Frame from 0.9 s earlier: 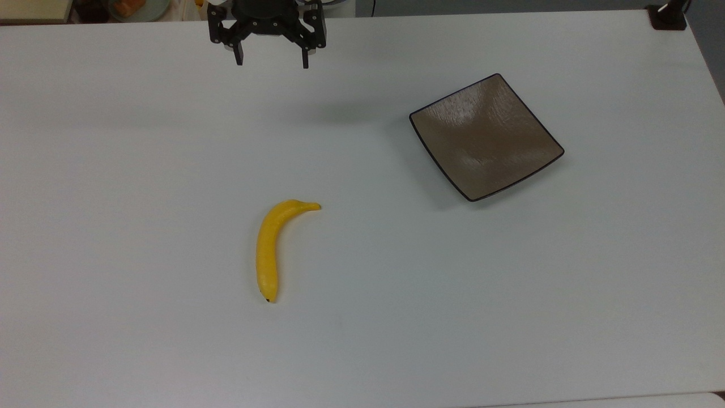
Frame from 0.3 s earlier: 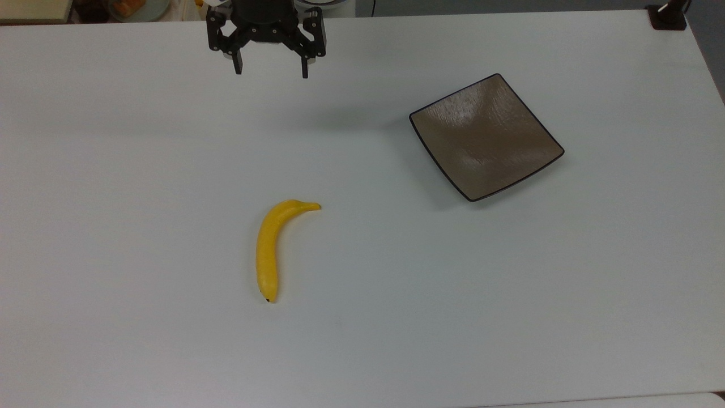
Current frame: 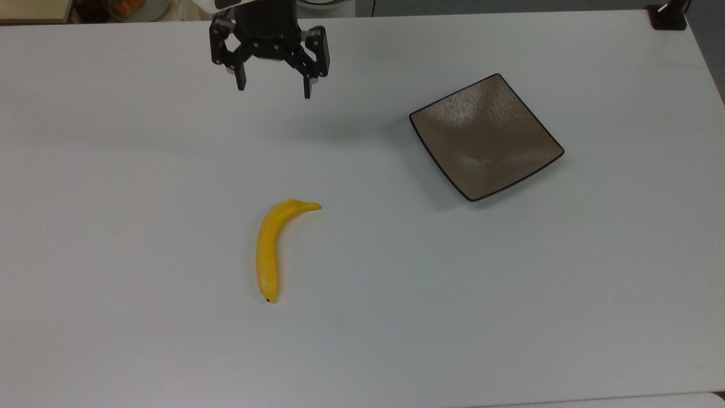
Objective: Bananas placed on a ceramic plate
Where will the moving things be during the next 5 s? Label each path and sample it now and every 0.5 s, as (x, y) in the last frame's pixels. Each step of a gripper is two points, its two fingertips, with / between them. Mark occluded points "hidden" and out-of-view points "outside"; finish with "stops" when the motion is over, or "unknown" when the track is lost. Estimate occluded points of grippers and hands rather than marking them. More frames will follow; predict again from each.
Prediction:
yellow banana: (273, 241) (273, 241) (273, 241) (273, 241) (273, 241) (271, 244) (267, 246) (265, 247) (283, 237) (353, 193) (434, 154)
gripper: (245, 88)/(305, 96) (258, 135)/(312, 150) (266, 186)/(312, 212) (263, 193)/(308, 220) (261, 212)/(305, 238) (256, 220)/(292, 243) (262, 230)/(276, 239) (261, 231)/(275, 239) (270, 225)/(286, 233) (336, 177)/(354, 181) (415, 143)/(433, 144)

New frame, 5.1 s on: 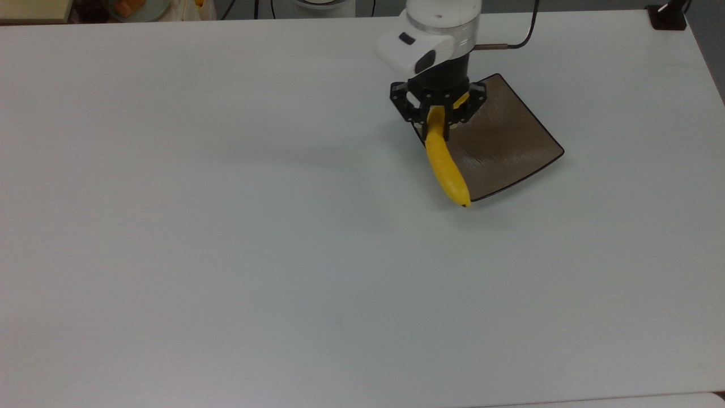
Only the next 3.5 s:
yellow banana: (445, 148) (479, 132) (477, 139) (478, 138) (484, 139) stops
gripper: (426, 137)/(444, 138) (465, 121)/(483, 120) (453, 114)/(507, 113) (385, 120)/(437, 115) (250, 89)/(307, 94) (244, 75)/(301, 79) (248, 76)/(305, 78) (252, 77)/(310, 78)

